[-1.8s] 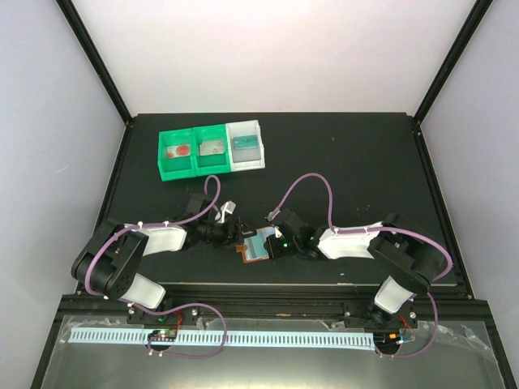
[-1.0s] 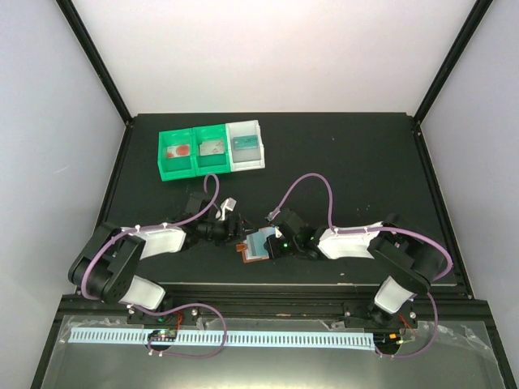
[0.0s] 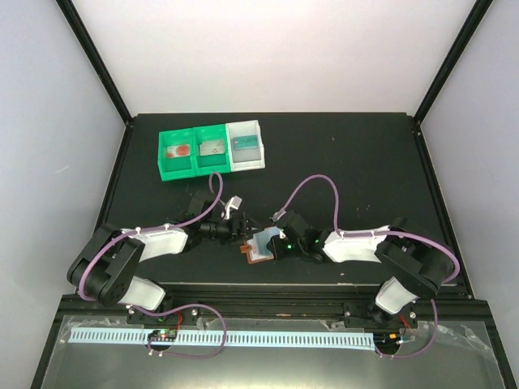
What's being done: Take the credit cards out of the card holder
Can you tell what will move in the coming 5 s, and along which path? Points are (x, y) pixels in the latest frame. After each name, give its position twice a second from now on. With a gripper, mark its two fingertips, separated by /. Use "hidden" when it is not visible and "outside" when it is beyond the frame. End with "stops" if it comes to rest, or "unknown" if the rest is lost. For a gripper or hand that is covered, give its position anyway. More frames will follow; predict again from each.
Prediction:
teal VIP card: (264, 242) (268, 241) (275, 242) (280, 242) (276, 245) (275, 246) (275, 246) stops
robot's left gripper: (252, 236)/(263, 228) (257, 236)/(268, 228) (262, 236)/(272, 229) (264, 237)/(274, 229) (269, 233)/(279, 227) (269, 236)/(279, 230) (266, 238)/(277, 232) (260, 241)/(270, 235) (252, 236)/(262, 231) (251, 239)/(261, 233) (253, 248)/(262, 241)
robot's right gripper: (268, 246)/(270, 245) (270, 244)/(274, 243) (280, 236)/(288, 234) (289, 237)/(300, 236) (284, 241)/(293, 240) (287, 242)/(295, 241) (286, 241)/(292, 240) (283, 245)/(286, 245) (282, 245)/(282, 245) (281, 242)/(282, 242) (279, 247)/(281, 247)

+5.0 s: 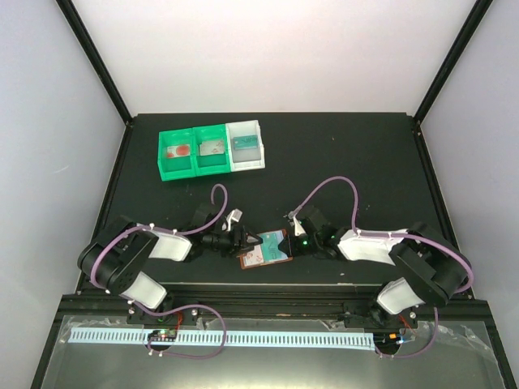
teal VIP card: (271, 246) (271, 246) (271, 246) (271, 246) (271, 246) (270, 246) (262, 242) (254, 231) (258, 223) (261, 218) (260, 228)
robot's left gripper: (253, 248)/(262, 241) (258, 248)/(265, 244) (261, 247)/(262, 247) (261, 247)/(264, 245) (263, 246)/(263, 246) (262, 245)/(262, 245) (255, 243)/(255, 243) (246, 231)/(247, 231) (250, 225)/(251, 225) (253, 220)/(253, 220) (251, 219)/(256, 220)
robot's right gripper: (279, 247)/(281, 247) (279, 247)/(280, 247) (279, 247)/(280, 247) (279, 247)/(280, 247) (279, 247)/(280, 247) (279, 246)/(280, 246) (280, 245)/(281, 245) (276, 240)/(279, 240) (263, 228)/(273, 227) (265, 228)/(266, 229) (268, 240)/(268, 240)

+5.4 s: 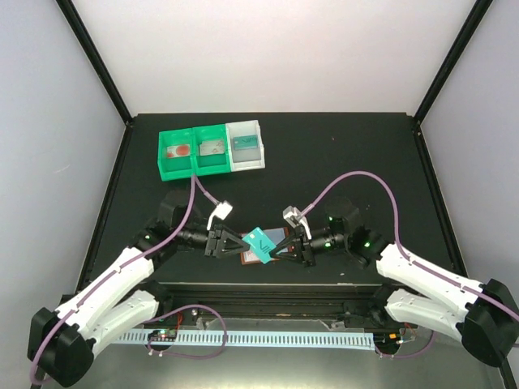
teal VIP card: (260, 245) (260, 251) (261, 250) (262, 223) (258, 182) (248, 157) (241, 143) (245, 138) stops
robot's left gripper: (247, 243)/(248, 247) (246, 247)/(246, 250) (246, 247)/(246, 247) (248, 224)/(249, 224) (249, 181)/(250, 181) (235, 151)/(235, 151) (235, 145)/(235, 145) (239, 137)/(240, 137) (242, 134)/(243, 133) stops
robot's right gripper: (270, 254)/(270, 254) (271, 260)/(271, 260) (270, 260)/(270, 254) (271, 248)/(282, 230) (281, 233)/(300, 217) (291, 225)/(311, 212) (288, 225)/(309, 213) (288, 224)/(310, 213) (289, 224)/(311, 213) (291, 223)/(314, 213) (292, 223)/(317, 213)

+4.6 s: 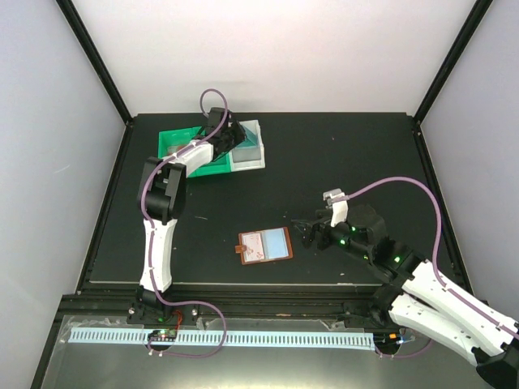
robot's left gripper: (243, 134)/(244, 133) (240, 136)/(245, 133) (237, 130)/(245, 125) (231, 129)/(248, 120) (214, 149)/(240, 143) (213, 200)/(234, 196) (233, 240)/(247, 238) (242, 249)/(253, 247) (245, 246)/(255, 244) (245, 243)/(252, 242) (245, 245)/(246, 245)
robot's right gripper: (292, 223)/(316, 213) (292, 223)/(317, 213) (293, 223)/(316, 213) (296, 222)/(321, 216) (293, 229)/(312, 225) (289, 233)/(296, 232) (283, 240)/(288, 240) (279, 247)/(284, 246) (285, 248)/(290, 247) (283, 241)/(287, 241) (270, 243)/(273, 242)

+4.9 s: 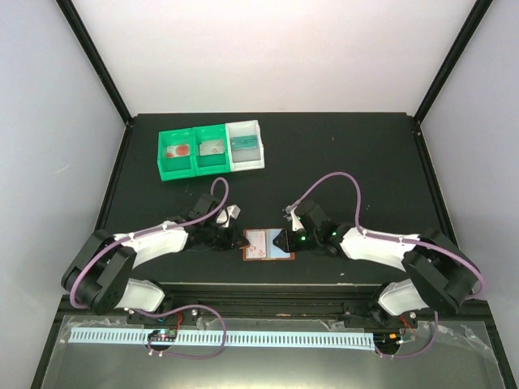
robot's left gripper: (246, 243)/(248, 243) (244, 252)/(245, 252) (248, 252)/(249, 252) (250, 256)/(250, 256) stops
robot's right gripper: (274, 242)/(277, 242) (266, 246)/(269, 245) (265, 247)/(269, 247) (265, 247)/(269, 247) (264, 247)/(268, 247) (264, 247)/(266, 247) (266, 246)/(266, 246) (268, 246)/(268, 246) (267, 246)/(269, 246) (268, 246)/(268, 246) (272, 244)/(272, 244)

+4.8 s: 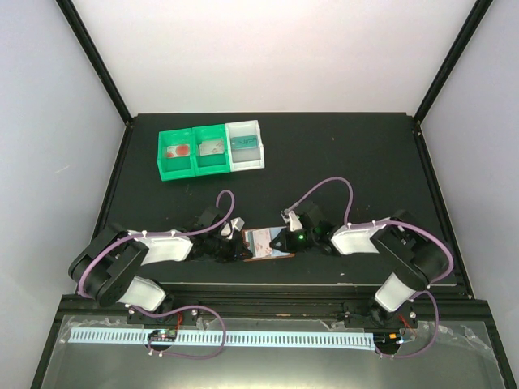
white card with pink blossoms: (262, 243) (266, 245) (270, 246) (270, 251) (265, 255) (264, 255) (263, 251) (248, 227) (229, 205) (212, 179) (201, 153)
robot's left gripper: (251, 256)/(251, 256) (250, 255)/(253, 254) (247, 243)/(260, 242) (252, 232)/(260, 235) (258, 239)/(261, 244) (260, 244)/(260, 244) (259, 239)/(259, 240) (247, 218)/(248, 218) (222, 198)/(222, 198) (203, 172)/(204, 172) (193, 150)/(194, 150)
robot's right gripper: (271, 245)/(271, 245) (277, 242)/(277, 242) (283, 242)/(283, 242) (279, 254)/(279, 254) (276, 257)/(276, 257) (275, 255)/(275, 255) (274, 252)/(277, 245) (275, 241)/(287, 227) (279, 232)/(297, 224) (287, 225)/(310, 221) (283, 222)/(306, 218)

